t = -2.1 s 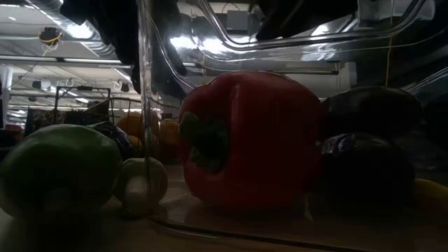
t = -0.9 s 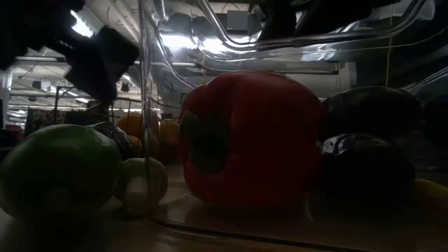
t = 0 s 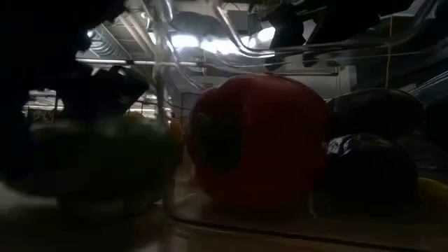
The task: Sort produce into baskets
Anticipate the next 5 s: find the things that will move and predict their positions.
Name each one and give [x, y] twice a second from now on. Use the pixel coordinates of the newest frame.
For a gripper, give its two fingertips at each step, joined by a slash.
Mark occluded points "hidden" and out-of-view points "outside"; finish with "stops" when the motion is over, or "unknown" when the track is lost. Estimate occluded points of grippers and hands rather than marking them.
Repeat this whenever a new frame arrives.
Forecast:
clear plastic bin: [336, 113] [354, 115] [357, 118] stops
red bell pepper: [258, 142] [300, 144] [306, 144] stops
green cucumber: [94, 163] [175, 24] [255, 0] [315, 42] [326, 106] hidden hidden hidden hidden hidden hidden
glossy dark eggplant: [369, 173] [389, 169] [392, 169] stops
dark oblong vegetable: [374, 115] [391, 123] [393, 125] [393, 125] [399, 126] [406, 130] stops
robot's left gripper: [101, 169]/[33, 174] [201, 43]/[157, 1] outside [307, 27]/[314, 14] [310, 79]/[324, 69] [269, 45]/[276, 25] [137, 89]/[141, 67] [115, 94]/[109, 72] [114, 95]/[103, 68] [119, 94]/[102, 66] [110, 149]/[89, 154]
robot's right gripper: [302, 53]/[268, 59] [309, 44]/[275, 51] [321, 31]/[287, 40] [315, 33]/[289, 35] [310, 37]/[287, 35] stops

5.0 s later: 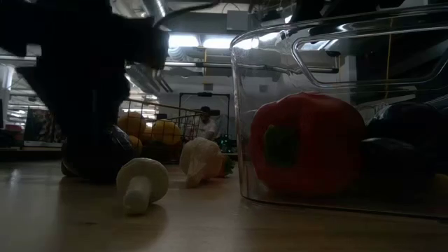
red bell pepper: [307, 143] [307, 143] [307, 143] [307, 143] [307, 143] [307, 143] [307, 143] [307, 143] [310, 143] [313, 143] [317, 144]
glossy dark eggplant: [395, 169] [395, 169] [395, 169] [395, 169] [395, 169] [395, 169] [395, 169] [395, 169] [398, 170] [403, 171] [406, 172]
dark oblong vegetable: [406, 130] [406, 130] [406, 130] [406, 130] [406, 130] [406, 130] [406, 130] [406, 130] [410, 130] [416, 129] [421, 129]
dark purple cabbage: [98, 153] [159, 99] [221, 44] [260, 48] [287, 65] [283, 86] [279, 98] [279, 98] [279, 103] [280, 112] hidden
cream cauliflower floret: [201, 161] [201, 161] [201, 161] [201, 161] [201, 161] [201, 161] [201, 161] [200, 161] [198, 159] [194, 157] [200, 129]
robot's left gripper: [110, 149]/[89, 154] [106, 155]/[87, 158] [211, 71]/[207, 40] [286, 49]/[297, 19] [288, 81]/[300, 62] [288, 82]/[300, 61] [231, 78]/[232, 50] [201, 127]/[217, 115] [196, 158]/[212, 160] [194, 158]/[200, 160] [191, 129]/[197, 127]

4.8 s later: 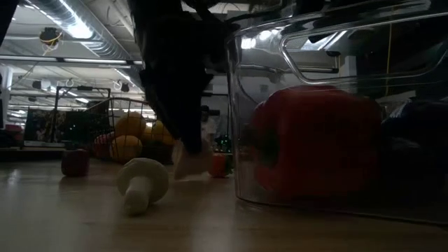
cream cauliflower floret: [192, 156] [236, 89] [286, 58] [292, 69] [300, 70] [303, 70] stops
robot's left gripper: [190, 151]/[196, 152] [221, 88]/[231, 77] [285, 53]/[296, 38] [288, 81]/[298, 70] [296, 71]/[308, 59] [297, 70]/[309, 57] stops
robot's right gripper: [310, 36]/[287, 35] [310, 36]/[287, 34] [319, 25]/[296, 28] [346, 16]/[324, 27] [354, 32]/[336, 45] [358, 68]/[344, 78] [363, 72]/[350, 86] [372, 59]/[353, 75] [373, 47]/[354, 64] [368, 52]/[354, 67] [385, 41]/[359, 56]

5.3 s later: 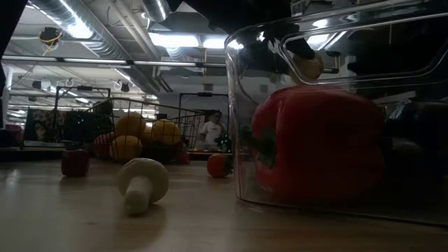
red strawberry with green leaves: [220, 165] [220, 165] [220, 165] [220, 165] [220, 165] [220, 165] [220, 165] [220, 165] [215, 139] [187, 94] [154, 96]
robot's left gripper: [298, 68]/[310, 55] [298, 69]/[310, 55] [297, 70]/[309, 57] [285, 81]/[304, 62] [217, 95]/[222, 86] [211, 140]/[207, 145] [218, 162]/[211, 174] [220, 163]/[215, 172] [218, 155]/[216, 158] [183, 86]/[183, 88] [151, 99]/[153, 102]
robot's right gripper: [366, 55]/[350, 66] [360, 63]/[345, 75] stops

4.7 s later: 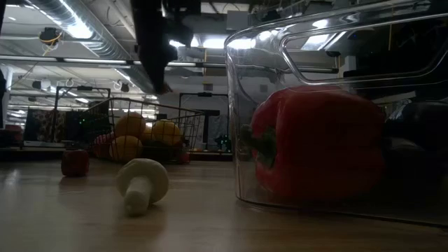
red strawberry with green leaves: [162, 87] [150, 109] [154, 130] [158, 134] stops
small dark red vegetable: [75, 163] [75, 163] [75, 163] [75, 163] [75, 163] [75, 163] [75, 163] [83, 160] [174, 95] [233, 48] [278, 50]
robot's left gripper: [160, 87]/[161, 90] [149, 104]/[151, 107] [133, 91]/[141, 76] [121, 84]/[127, 68] [81, 90]/[96, 80] [53, 157]/[87, 145] [61, 178]/[95, 169] [71, 178]/[91, 173] [169, 108]/[182, 89] [231, 57]/[238, 37] [285, 41]/[292, 21]

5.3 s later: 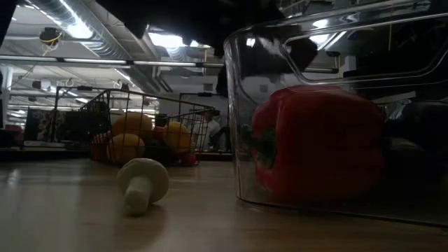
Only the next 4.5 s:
white mushroom: [141, 184] [141, 184] [141, 184] [141, 184] [141, 184] [142, 184] [150, 184] [185, 119] [221, 54] [251, 1]
robot's left gripper: [304, 60]/[313, 44] [309, 71]/[323, 35] [278, 25]/outside [176, 54]/outside [164, 137]/[127, 120] [163, 191]/[119, 199] [151, 195]/[128, 199] [155, 166]/[138, 164] [195, 45]/[186, 28] [249, 8]/outside

